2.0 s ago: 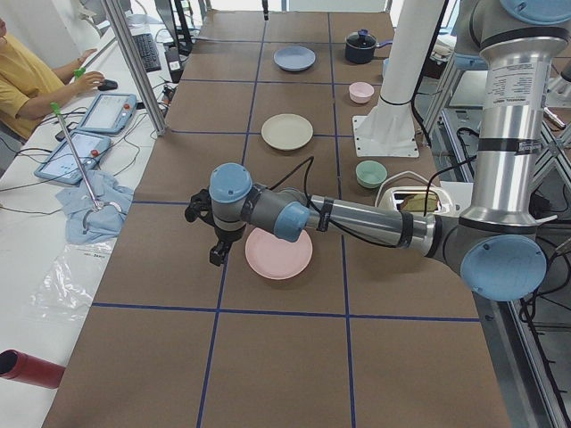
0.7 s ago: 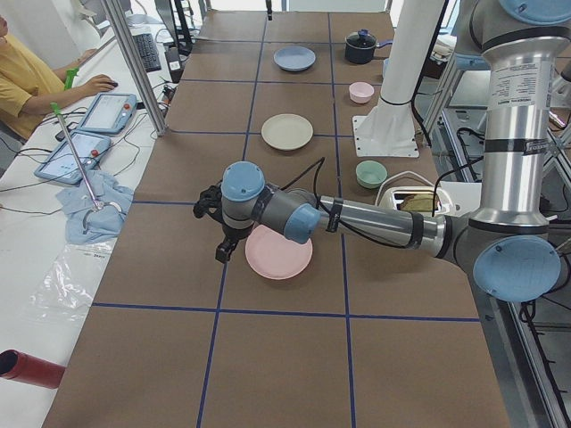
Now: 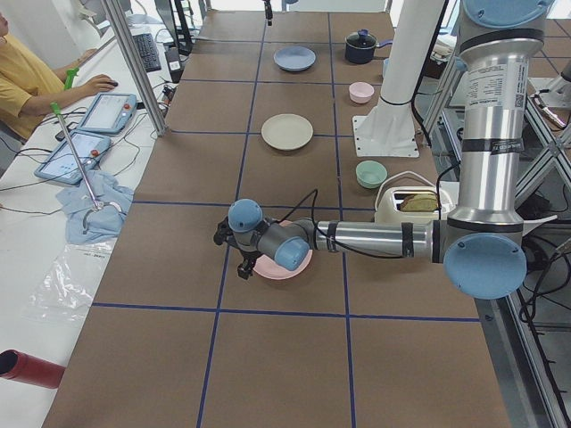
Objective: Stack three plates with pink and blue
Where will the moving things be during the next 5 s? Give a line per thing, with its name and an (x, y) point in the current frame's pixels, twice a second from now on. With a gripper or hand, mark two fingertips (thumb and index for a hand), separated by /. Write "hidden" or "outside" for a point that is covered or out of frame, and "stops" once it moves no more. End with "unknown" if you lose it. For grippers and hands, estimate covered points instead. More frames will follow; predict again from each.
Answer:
pink plate: (278, 252) (279, 248) (279, 244) (277, 217) (279, 178) (288, 128) stops
reacher tool with green handle: (96, 53) (96, 53) (96, 53) (102, 51) (105, 50) (105, 50) (105, 50) (105, 50) (106, 50) (109, 45) (112, 43)
hand (person's right) on the left: (107, 81)/(118, 84) (107, 81)/(118, 84) (107, 81)/(118, 84) (108, 81)/(118, 84) (108, 81)/(119, 84) (108, 81)/(119, 84) (107, 81)/(118, 84) (107, 81)/(118, 84) (106, 80)/(116, 84) (91, 71)/(101, 76) (83, 65)/(91, 70)
hand (person's left) on the right: (88, 56)/(96, 50) (90, 46)/(95, 40) (92, 37)/(93, 30) (120, 40)/(126, 35) (139, 42)/(148, 38) (140, 42)/(149, 38) (139, 41)/(147, 37) (130, 39)/(137, 35) (113, 39)/(120, 34) (105, 52)/(112, 51) (98, 61)/(107, 62)
robot's left gripper: (250, 273)/(263, 250) (255, 289)/(265, 268) (260, 287)/(269, 270) (273, 267)/(273, 266) (273, 205)/(273, 203) (286, 148)/(286, 147) (288, 138)/(288, 136) (286, 142)/(287, 127) (280, 139)/(281, 118) stops
robot's right gripper: (271, 25)/(269, 18) (271, 27)/(268, 20) (271, 27)/(268, 21) (271, 27)/(268, 21) (270, 27)/(267, 21) (271, 28)/(267, 22) (271, 28)/(268, 23) (272, 34)/(269, 28) (284, 46)/(281, 41) (289, 50)/(287, 45) (291, 49)/(290, 48)

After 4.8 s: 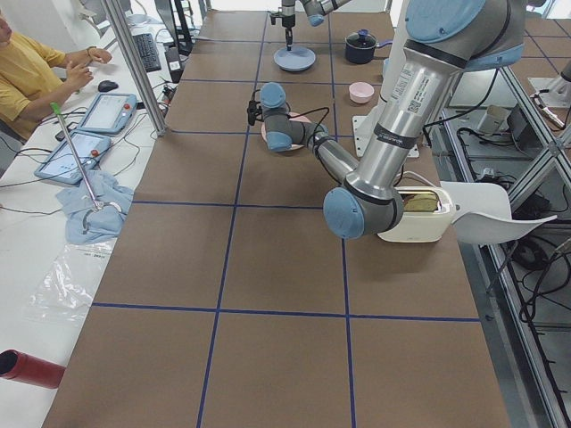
blue plate: (294, 59) (289, 58) (283, 58) (280, 92) (285, 105) (291, 115) (291, 122) (289, 126) stops
reacher tool with green handle: (112, 43) (112, 43) (112, 43) (112, 43) (104, 34) (95, 23) (70, 19) (35, 18) (7, 41) (10, 127) (16, 168)
hand (person's right) on the left: (82, 65)/(91, 70) (84, 64)/(92, 69) (87, 63)/(93, 68) (87, 68)/(94, 72) (84, 68)/(91, 72) (80, 67)/(87, 72) (73, 66)/(81, 72) (64, 65)/(75, 70) (58, 64)/(69, 67) (59, 76)/(70, 79) (55, 116)/(66, 117)
hand (person's left) on the right: (99, 61)/(108, 62) (97, 62)/(105, 63) (95, 62)/(102, 64) (95, 64)/(103, 67) (87, 60)/(95, 62) (79, 56)/(86, 56) (78, 58)/(86, 56) (81, 63)/(90, 61) (85, 70)/(95, 67) (84, 78)/(92, 80) (87, 80)/(96, 81)
robot's left gripper: (279, 137)/(280, 116) (278, 134)/(279, 113) (267, 131)/(269, 109) (254, 132)/(257, 109) (252, 131)/(255, 108) (252, 129)/(255, 106) (253, 129)/(255, 106) (253, 130)/(255, 107) (250, 152)/(255, 130) (233, 202)/(244, 180) (209, 252)/(224, 228)
robot's right gripper: (290, 50)/(290, 48) (292, 48)/(292, 47) (284, 47)/(284, 47) (281, 79)/(281, 79) (294, 102)/(294, 102) (296, 105)/(296, 105) (292, 107)/(293, 107) (290, 109)/(291, 107) (284, 85)/(288, 82) (271, 55)/(272, 48) (268, 27)/(268, 20)

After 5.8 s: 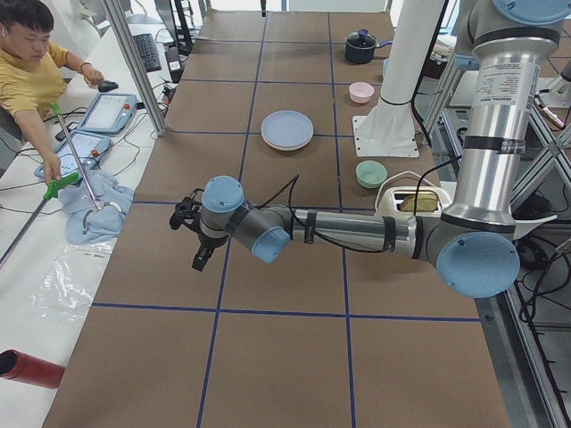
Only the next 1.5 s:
reacher tool with green handle: (25, 227) (27, 231) (28, 235) (30, 239)
green-handled reacher tool with white claw: (79, 161) (82, 158) (85, 155) (88, 152)
hand (person's right) on the left: (48, 181)/(59, 179) (60, 171)/(69, 169) (72, 161)/(80, 159) (84, 151)/(91, 148)

